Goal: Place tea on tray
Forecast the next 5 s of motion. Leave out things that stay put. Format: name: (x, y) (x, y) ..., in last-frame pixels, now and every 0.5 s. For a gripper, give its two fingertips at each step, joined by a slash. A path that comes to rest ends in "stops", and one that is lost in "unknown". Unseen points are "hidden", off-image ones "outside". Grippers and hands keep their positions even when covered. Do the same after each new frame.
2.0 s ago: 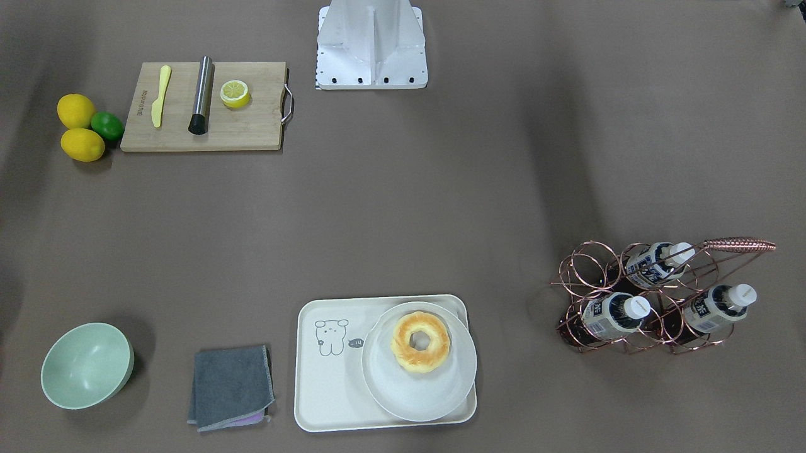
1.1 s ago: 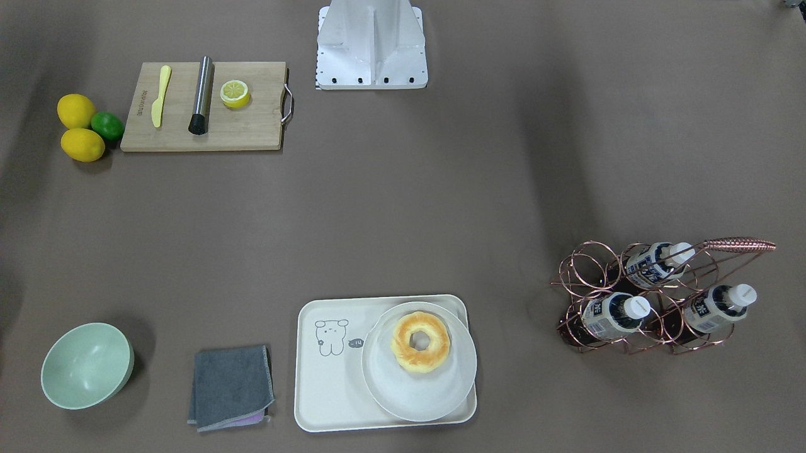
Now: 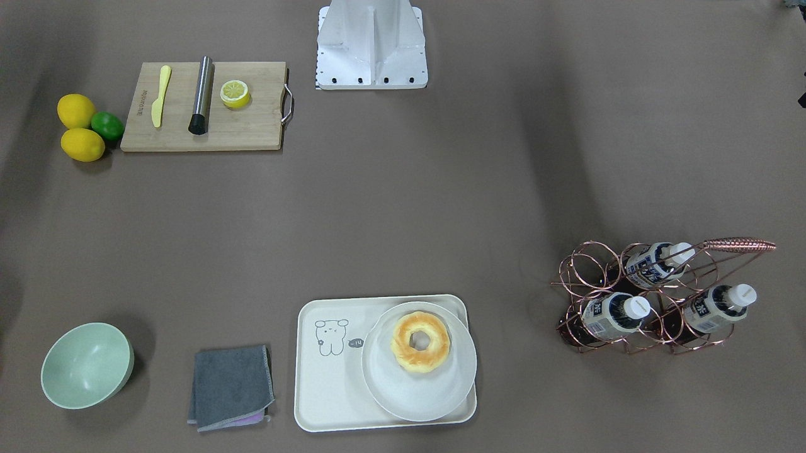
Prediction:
robot's left gripper: outside/(805, 106) (792, 151)/(745, 142) (739, 191)/(690, 181) (697, 221)/(646, 211) (686, 242)/(634, 232) (692, 246)/(641, 235) (701, 250)/(650, 241) (700, 257)/(657, 249) (701, 258)/(664, 252) (688, 257)/(668, 254) (706, 251)/(686, 248)

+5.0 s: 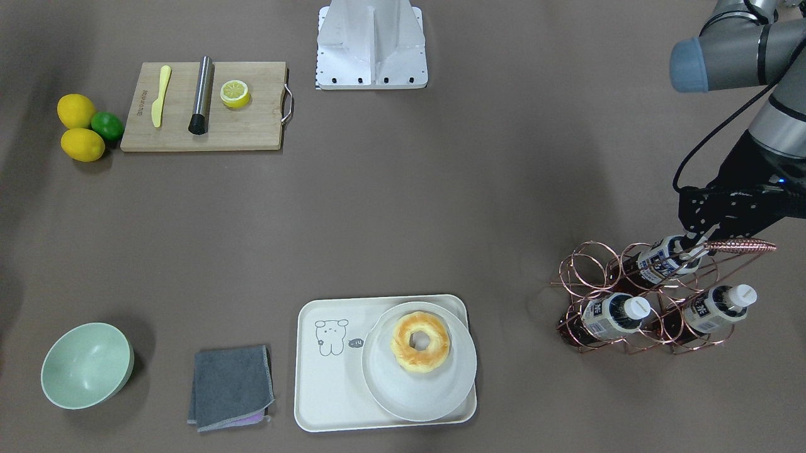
tea bottle with white cap: (659, 263) (682, 231) (612, 204) (492, 180) (398, 160) (388, 156) (378, 152) stops
robot's left gripper: (705, 252)/(685, 249) (743, 220)/(720, 218) (689, 157)/(666, 156) (510, 143)/(489, 142) (409, 134)/(390, 134) (387, 125)/(370, 125) (387, 126)/(369, 126) (397, 120)/(359, 120) (458, 132)/(410, 130) (578, 151)/(526, 151) (669, 170)/(617, 170)
robot's right gripper: outside outside outside outside outside outside outside outside (4, 125)/outside (218, 121)/(170, 140) (354, 92)/(302, 105)

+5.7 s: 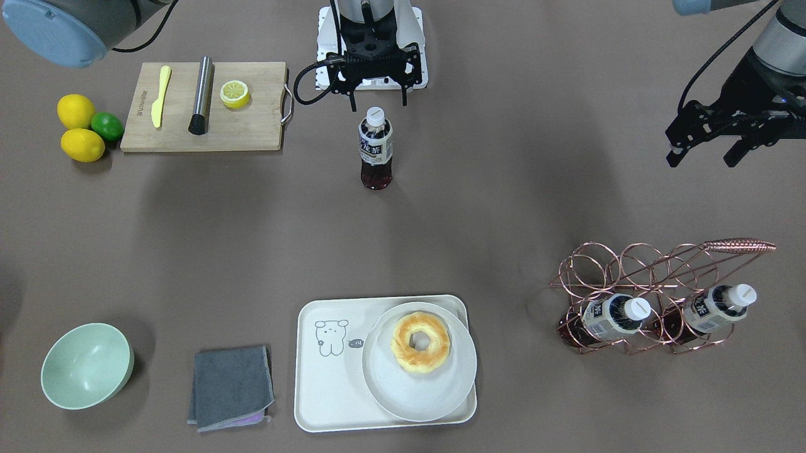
tea bottle with white cap: (377, 151) (377, 151) (377, 154) (372, 182) (356, 263) (341, 333) (331, 348) stops
robot's left gripper: (725, 164)/(671, 163) (727, 151)/(674, 150) (727, 150)/(674, 148) (757, 146)/(704, 144) outside/(766, 126) outside/(778, 121) stops
robot's right gripper: (402, 102)/(355, 108) (396, 121)/(358, 125) (387, 123)/(369, 125) (379, 139)/(360, 141) (371, 209)/(349, 211) (350, 319)/(325, 321) (339, 349)/(315, 352) (342, 348)/(319, 351) (345, 343)/(322, 346) (345, 342)/(319, 346) (362, 328)/(305, 338)

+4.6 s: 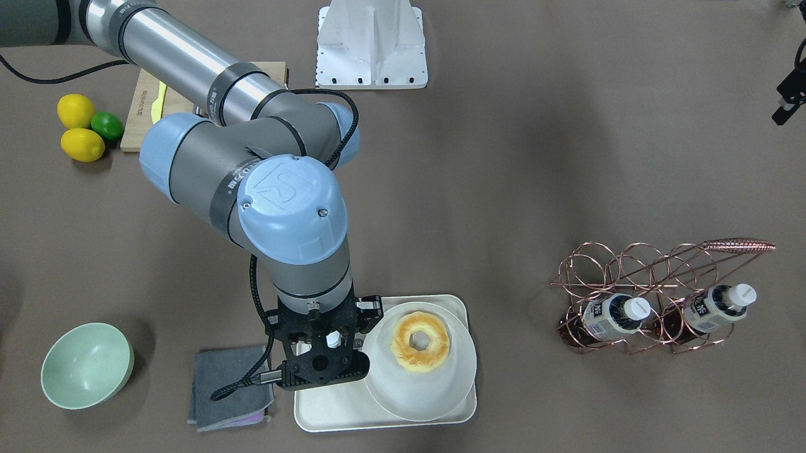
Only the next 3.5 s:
robot's left gripper: outside/(779, 122) outside/(779, 123) outside/(785, 128) outside outside outside stops
robot's right gripper: (346, 341)/(318, 346) (361, 323)/(301, 334) (260, 262)/(191, 277) (106, 200)/(36, 216) outside outside outside outside

